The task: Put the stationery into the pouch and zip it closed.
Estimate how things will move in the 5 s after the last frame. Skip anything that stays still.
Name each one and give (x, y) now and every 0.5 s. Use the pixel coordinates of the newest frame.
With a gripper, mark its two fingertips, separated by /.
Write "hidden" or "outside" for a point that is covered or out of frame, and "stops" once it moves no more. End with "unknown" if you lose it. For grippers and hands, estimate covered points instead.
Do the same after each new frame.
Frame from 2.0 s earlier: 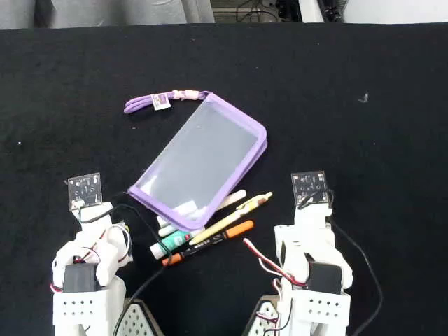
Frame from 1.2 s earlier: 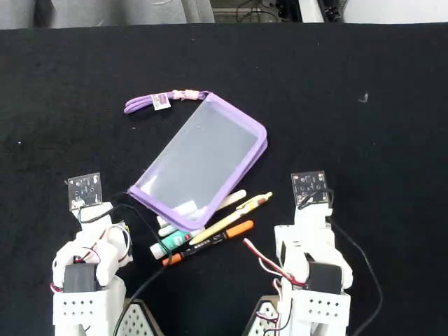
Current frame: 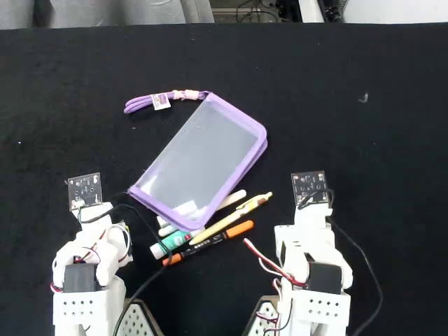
clear pouch with purple trim: (198, 161) (198, 161) (198, 161) (198, 161) (198, 161) (198, 161) (198, 161) (198, 162) (198, 162) (201, 167) (205, 174)
right gripper: (301, 209)/(307, 209) (301, 209)/(307, 209) (301, 209)/(307, 209) (301, 209)/(307, 209) (284, 199)/(303, 188) (255, 161)/(279, 147) (228, 131)/(252, 119) (210, 119)/(230, 109) (191, 107)/(209, 99) (192, 104)/(205, 97) (198, 102)/(205, 99)

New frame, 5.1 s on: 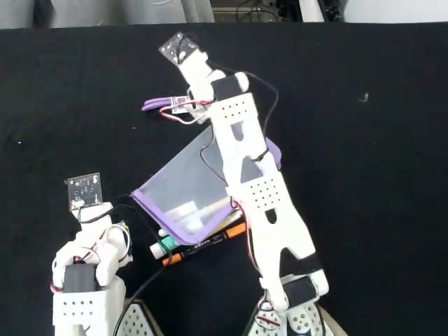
clear pouch with purple trim: (206, 175) (206, 175) (210, 178) (209, 179) (211, 152) (209, 113) (196, 54) (202, 79) (174, 104) (170, 113) (169, 115)
right gripper: (199, 102)/(205, 99) (199, 104)/(204, 101) (212, 108)/(218, 106) (212, 108)/(218, 106) (203, 62)/(209, 59) (196, 21)/(201, 18) (190, 13)/(196, 10) (168, 38)/(173, 35) (135, 79)/(140, 74) (89, 101)/(93, 96) (88, 99)/(92, 94)

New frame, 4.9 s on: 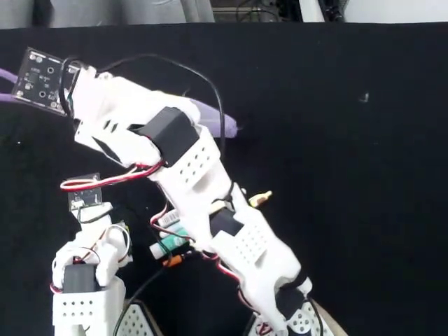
clear pouch with purple trim: (162, 119) (196, 101) (230, 82) (234, 78) (175, 123) (172, 134) (166, 150) (161, 162) (161, 162) (161, 162) (166, 164)
left gripper: (98, 213)/(104, 213) (98, 213)/(104, 213) (98, 213)/(104, 213) (98, 213)/(104, 213) (98, 213)/(104, 213) (98, 213)/(104, 213) (98, 213)/(104, 213) (98, 213)/(104, 213) (98, 213)/(104, 213) (98, 213)/(104, 213) (108, 213)/(113, 213)
right gripper: (74, 108)/(78, 103) (147, 61)/(152, 56) (220, 13)/(225, 10) (223, 14)/(228, 10) (122, 62)/(128, 57) (118, 91)/(123, 86) (137, 110)/(153, 100) (157, 132)/(180, 116) (176, 163)/(197, 144) (191, 184)/(208, 169) (203, 188)/(215, 178)

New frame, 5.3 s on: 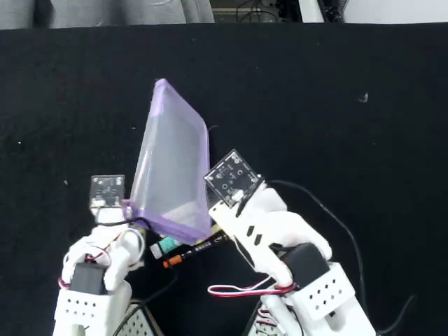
clear pouch with purple trim: (171, 167) (183, 170) (171, 166) (153, 168) (135, 169) (124, 170) (124, 170) (124, 170) (150, 182) (176, 193) (176, 193)
white eraser with barcode: (177, 214) (177, 214) (177, 214) (177, 214) (177, 214) (177, 214) (177, 214) (177, 214) (197, 218) (218, 221) (218, 221)
cream and pale blue pen: (203, 213) (203, 213) (203, 213) (203, 213) (203, 213) (203, 213) (203, 213) (203, 213) (217, 215) (232, 216) (232, 216)
green and white glue stick: (178, 239) (178, 239) (178, 239) (178, 239) (178, 239) (178, 239) (178, 239) (178, 239) (192, 254) (206, 269) (206, 269)
yellow pen: (231, 218) (231, 218) (231, 218) (231, 218) (231, 218) (231, 218) (231, 218) (231, 218) (236, 220) (241, 223) (241, 223)
orange and black marker: (209, 245) (209, 245) (209, 245) (209, 245) (209, 245) (209, 245) (209, 245) (209, 245) (217, 252) (225, 260) (226, 260)
left gripper: (118, 212)/(123, 213) (159, 186)/(183, 192) (94, 171)/(116, 176) (58, 172)/(72, 172) (22, 174)/(27, 168) (0, 180)/(0, 172) (0, 176)/(0, 170) (24, 157)/(30, 153) (93, 153)/(101, 153) (152, 151)/(159, 153) (132, 137)/(139, 139)
right gripper: (211, 186)/(220, 178) (222, 168)/(227, 165) (222, 168)/(227, 165) (220, 169)/(225, 165) (218, 170)/(224, 166) (217, 170)/(223, 167) (217, 170)/(223, 167) (217, 170)/(223, 167) (224, 168)/(230, 164) (232, 166)/(238, 162) (226, 168)/(232, 163)

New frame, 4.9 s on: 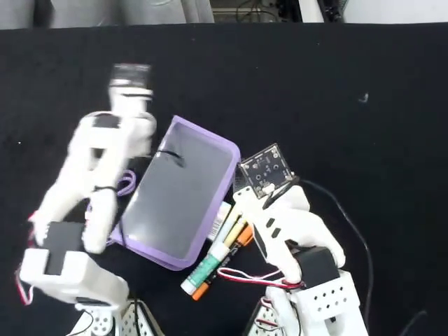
clear pouch with purple trim: (176, 193) (176, 193) (176, 193) (176, 193) (176, 193) (176, 193) (176, 193) (178, 192) (191, 169) (204, 151) (214, 150)
right gripper: (237, 166)/(243, 162) (180, 176)/(189, 167) (123, 187)/(135, 172) (97, 202)/(112, 184) (88, 220)/(104, 201) (90, 226)/(101, 213) (92, 224)/(98, 217) (97, 214)/(102, 209) (110, 173)/(115, 168) (123, 141)/(128, 136) (146, 137)/(151, 132)

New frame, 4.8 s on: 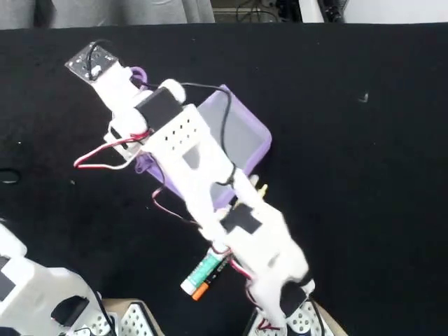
clear pouch with purple trim: (208, 148) (224, 153) (234, 150) (244, 148) (251, 147) (251, 146) stops
left gripper: outside outside outside outside (137, 159)/(140, 160) (173, 165)/(183, 172) (185, 173)/(209, 188) (183, 176)/(213, 196) (185, 168)/(216, 190) (188, 160)/(218, 183) (181, 162)/(209, 182)
right gripper: (130, 135)/(135, 130) (170, 140)/(176, 136) (184, 145)/(189, 140) (198, 149)/(203, 145) (206, 152)/(211, 148) (204, 150)/(210, 145) stops

